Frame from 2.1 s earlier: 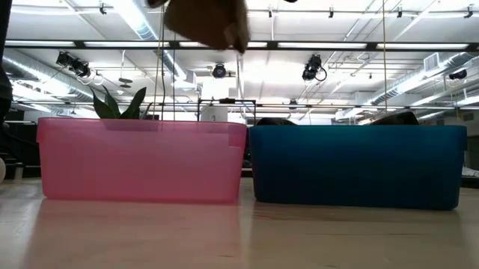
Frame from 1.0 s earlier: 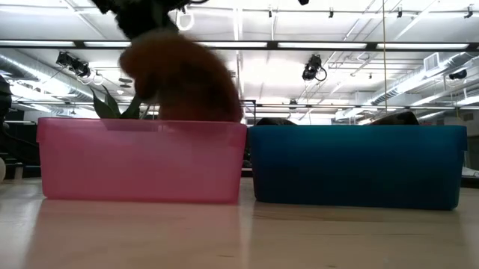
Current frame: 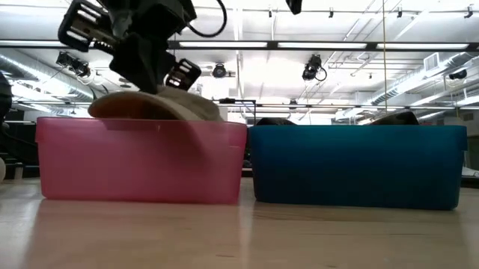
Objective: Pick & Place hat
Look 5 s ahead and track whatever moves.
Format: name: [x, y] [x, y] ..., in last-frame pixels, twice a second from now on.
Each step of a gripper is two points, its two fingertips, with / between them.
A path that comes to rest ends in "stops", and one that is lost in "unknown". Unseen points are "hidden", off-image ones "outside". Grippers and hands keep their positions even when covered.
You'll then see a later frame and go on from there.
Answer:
beige baseball cap: [159, 127] [156, 154] [155, 164] stops
tan bucket hat: [1, 170] [1, 170] [1, 170] [1, 170] [1, 170] [1, 170] [1, 170] [2, 170] hidden hidden [69, 30]
robot's left gripper: [156, 92]/[156, 92] [156, 119]/[154, 118] [153, 134]/[135, 124] [121, 73]/[99, 53] [32, 13]/outside outside outside outside outside outside outside
robot's right gripper: outside outside outside outside outside outside/[253, 9] outside outside outside outside outside/[267, 3]

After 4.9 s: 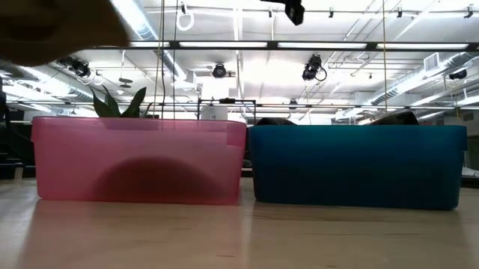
beige baseball cap: [155, 164] [155, 164] [155, 164] [153, 165] [167, 166] stops
tan bucket hat: [49, 24] [148, 54] [163, 86] [147, 107] [165, 120] [169, 124] stops
pink plastic bin: [139, 160] [139, 160] [139, 160] [137, 160] [153, 161] stops
robot's left gripper: outside [171, 42]/[171, 42] [198, 77]/[198, 77] [182, 92]/[182, 92] [200, 123]/[200, 122] [203, 132]/[202, 131] [199, 103]/[196, 85] [143, 81]/[138, 73] [150, 89]/[150, 88] [149, 102]/[149, 102] [116, 106]/[115, 106]

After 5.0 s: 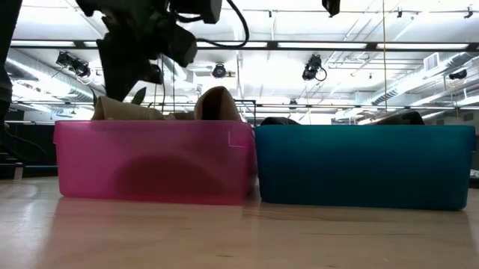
robot's left gripper: [116, 106]/[115, 106] [154, 111]/[154, 111] [146, 107]/[146, 105] [180, 47]/[180, 44] [169, 49]/[170, 41] [164, 73]/[163, 64] [158, 114]/[155, 106] [163, 146]/[160, 141] [164, 159]/[162, 155] [157, 158]/[157, 158] [171, 127]/[171, 127]
robot's right gripper: outside outside outside outside outside [292, 2]/[295, 10] [284, 6]/[287, 14] [284, 6]/[287, 14] [285, 8]/[288, 16] [285, 7]/[287, 15] outside/[296, 2]

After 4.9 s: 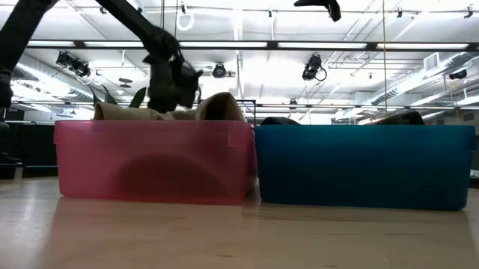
dark grey baseball cap: hidden hidden [247, 64] [275, 79] [303, 94] [319, 117] [324, 142] [331, 144] [327, 135] [329, 129] [329, 129]
robot's left gripper: [163, 138]/[163, 138] [211, 72]/[211, 72] [250, 34]/[250, 33] [290, 16]/[291, 16] [318, 46]/[318, 45] [324, 93]/[325, 92] [343, 121]/[344, 121] [347, 134]/[349, 129] [330, 114]/[340, 86] [307, 75]/[316, 51] [276, 1]/outside
robot's right gripper: outside/[294, 5] outside outside outside outside outside outside outside outside outside outside

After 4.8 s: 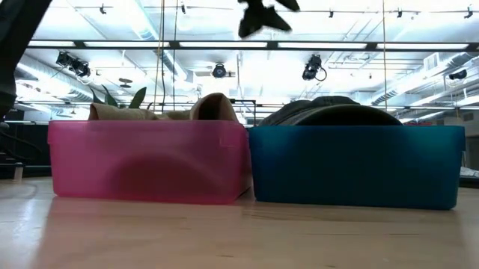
robot's left gripper: [289, 29]/[296, 10] outside outside outside outside outside outside [117, 0]/outside [120, 6]/outside [129, 36]/[118, 20] [130, 69]/[120, 59]
robot's right gripper: outside outside outside outside outside outside outside outside outside [386, 38]/[379, 47] [384, 69]/[377, 74]

